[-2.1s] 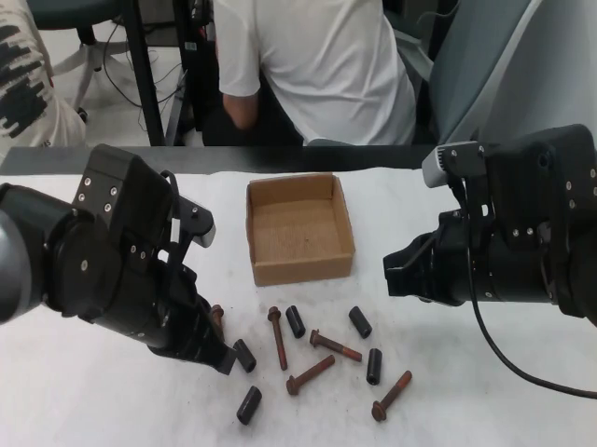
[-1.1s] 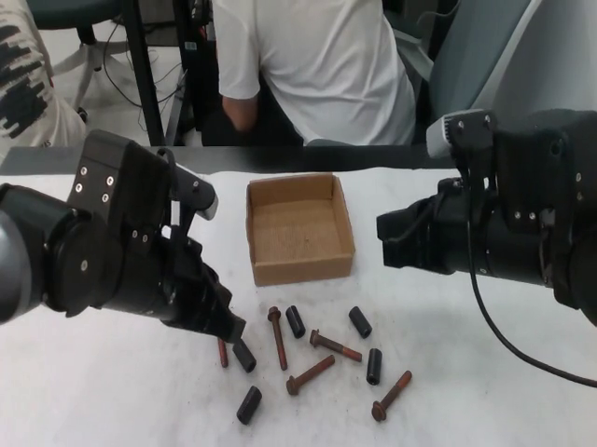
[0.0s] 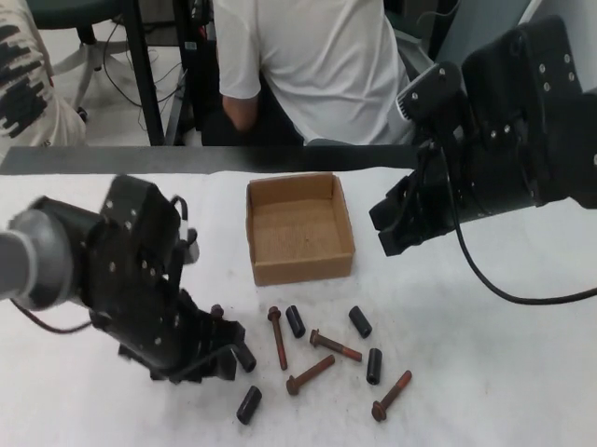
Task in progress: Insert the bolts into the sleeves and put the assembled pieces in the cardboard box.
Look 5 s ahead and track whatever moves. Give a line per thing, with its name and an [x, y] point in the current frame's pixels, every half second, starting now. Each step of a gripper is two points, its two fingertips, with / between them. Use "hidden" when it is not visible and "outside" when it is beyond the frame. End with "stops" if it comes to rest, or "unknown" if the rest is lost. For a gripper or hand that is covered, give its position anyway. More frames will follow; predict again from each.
rusty bolt: [220, 335] [220, 335] [220, 335] [219, 335] [218, 336] [216, 336] [213, 308] [203, 183] [177, 145] [175, 157] [173, 165]
left gripper: [194, 379]/[229, 376] [172, 343]/[230, 336] [170, 343]/[227, 337] [180, 336]/[229, 328] [192, 334]/[227, 328] [205, 332]/[224, 328] [209, 302]/[222, 300] [199, 174]/[209, 167] [184, 135]/[187, 119] [183, 148]/[185, 132] [182, 156]/[184, 140]
right gripper: [386, 245]/[372, 216] [388, 242]/[373, 214] [390, 234]/[375, 206] [395, 222]/[379, 193] [399, 220]/[383, 192] [403, 219]/[387, 191] [404, 216]/[388, 188] [398, 237]/[381, 210] [390, 333]/[374, 310] [388, 334]/[362, 312] [387, 329]/[356, 310]

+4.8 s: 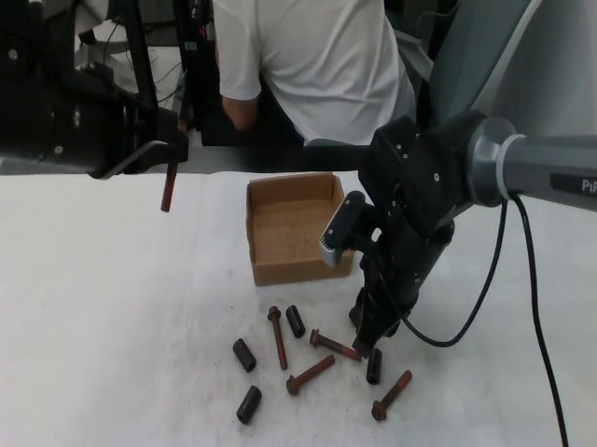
rusty bolt: [173, 165] [173, 165] [173, 165] [173, 165] [173, 164] [173, 164] [180, 147] [196, 106] [212, 64] [222, 59] [230, 62]
black sleeve: [360, 321] [360, 321] [360, 321] [359, 321] [351, 318] [342, 315] [332, 285] [321, 214] [309, 144] [294, 151] [277, 177]
left gripper: [182, 156]/[184, 140] [182, 156]/[184, 140] [182, 156]/[184, 140] [182, 156]/[184, 140] [182, 155]/[184, 139] [182, 155]/[184, 139] [187, 138]/[188, 122] [201, 95]/[200, 80] [215, 53]/[211, 38] [225, 45]/[220, 30] [233, 45]/[228, 31]
right gripper: [387, 334]/[354, 314] [387, 322]/[358, 305] [384, 325]/[355, 307] [385, 349]/[360, 323] [371, 339]/[350, 321] [357, 329]/[340, 320] [342, 297]/[330, 291] [326, 232]/[318, 222] [309, 167]/[307, 153] [292, 174]/[291, 158] [275, 199]/[274, 183]

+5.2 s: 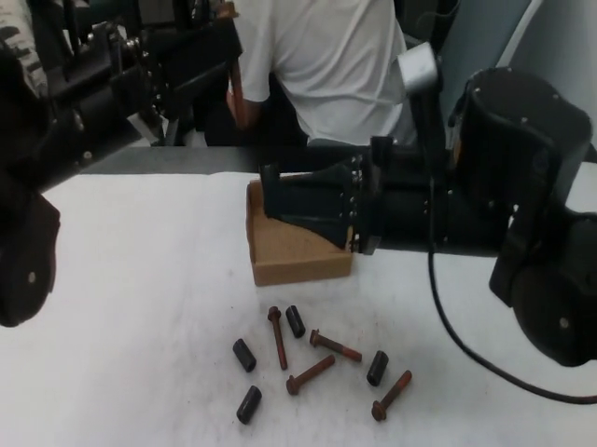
rusty bolt: [233, 63] [244, 77] [255, 90] [264, 104] [267, 119] [269, 135] [281, 150] [296, 166] [311, 181] [315, 198] [318, 215]
black sleeve: [271, 188] [270, 179] [269, 169] [269, 159] [271, 144] [273, 130] [284, 139] [297, 154] [310, 169] [314, 188] [316, 208]
left gripper: [236, 45]/[231, 31] [247, 59]/[243, 45] [258, 74]/[255, 60] [267, 91]/[265, 77] [270, 119]/[268, 104] [273, 146]/[271, 131] [254, 202]/[253, 187] [230, 265]/[229, 250] [205, 327]/[206, 313] [199, 338]/[200, 324] [197, 335]/[199, 321]
right gripper: [269, 209]/[268, 193] [267, 199]/[267, 183] [266, 190]/[266, 173] [266, 179]/[266, 162] [269, 163]/[270, 146] [272, 147]/[273, 130] [282, 154]/[283, 138] [294, 167]/[295, 151] [305, 181]/[306, 165] [308, 199]/[313, 184] [308, 218]/[318, 205]

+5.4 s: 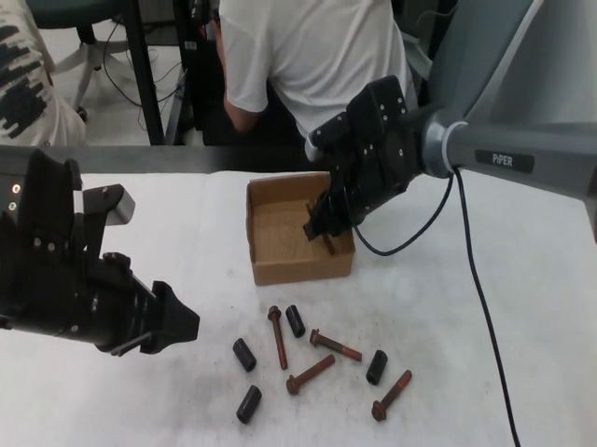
left gripper: [196, 333]/[198, 319] [196, 333]/[198, 319] [196, 333]/[198, 319] [221, 371]/[224, 355] [226, 414]/[232, 399] [246, 420]/[259, 399] [241, 442]/[253, 423] [236, 444]/[263, 439] [233, 439]/[264, 441] [235, 430]/[260, 435] [240, 410]/[255, 413]
right gripper: [309, 234]/[323, 222] [310, 198]/[322, 187] [312, 162]/[322, 152] [344, 155]/[344, 141] [362, 260]/[354, 243] [360, 289]/[352, 272] [358, 288]/[350, 271] [357, 288]/[348, 270] [355, 288]/[347, 270] [356, 282]/[348, 264] [360, 281]/[352, 262]

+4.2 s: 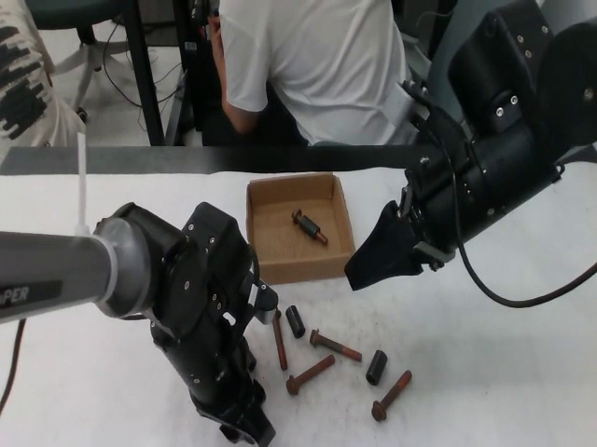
black sleeve: [249, 405] [250, 410] [251, 367] [250, 292] [237, 269] [228, 264] [224, 262] stops
left gripper: [231, 436]/[264, 440] [237, 427]/[258, 432] [242, 383]/[255, 382] [245, 317]/[254, 303] [233, 297]/[240, 282] [225, 294]/[231, 278] [221, 294]/[228, 276] [219, 297]/[226, 279] stops
right gripper: [354, 288]/[346, 270] [358, 278]/[349, 259] [362, 293]/[354, 276] [367, 324]/[358, 311] [321, 330]/[326, 315] [291, 331]/[307, 319] [282, 334]/[302, 326] [267, 318]/[291, 305] [268, 330]/[290, 318] [268, 324]/[288, 313] [271, 323]/[289, 313]

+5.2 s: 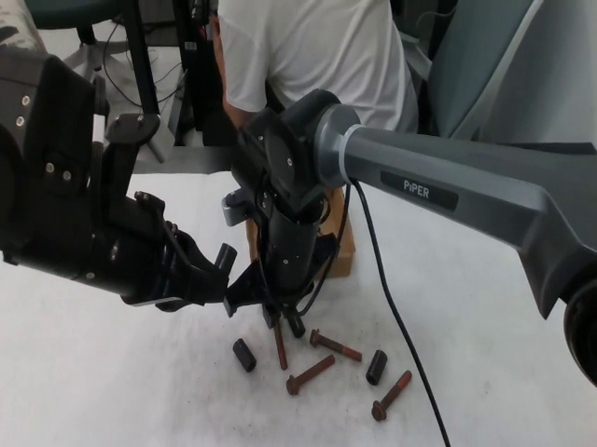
black sleeve: [223, 265] [225, 265] [224, 267] [224, 269] [224, 269] [224, 269] [226, 273] [228, 247] [248, 151] [258, 171] [265, 217]
rusty bolt: [278, 337] [278, 337] [278, 337] [278, 337] [285, 336] [286, 332] [276, 294] [283, 33] hidden [284, 1] hidden
left gripper: [219, 298]/[226, 280] [220, 299]/[228, 280] [220, 301]/[227, 282] [219, 303]/[227, 284] [219, 303]/[227, 284] [219, 303]/[227, 284] [221, 306]/[229, 288] [224, 280]/[229, 264] [253, 184]/[251, 169] [263, 205]/[260, 190] [268, 248]/[266, 233]
right gripper: [271, 326]/[289, 316] [271, 345]/[294, 333] [268, 341]/[292, 332] [264, 338]/[291, 331] [277, 340]/[293, 332] [279, 332]/[291, 327] [269, 293]/[282, 288] [276, 22]/[288, 14] outside outside outside

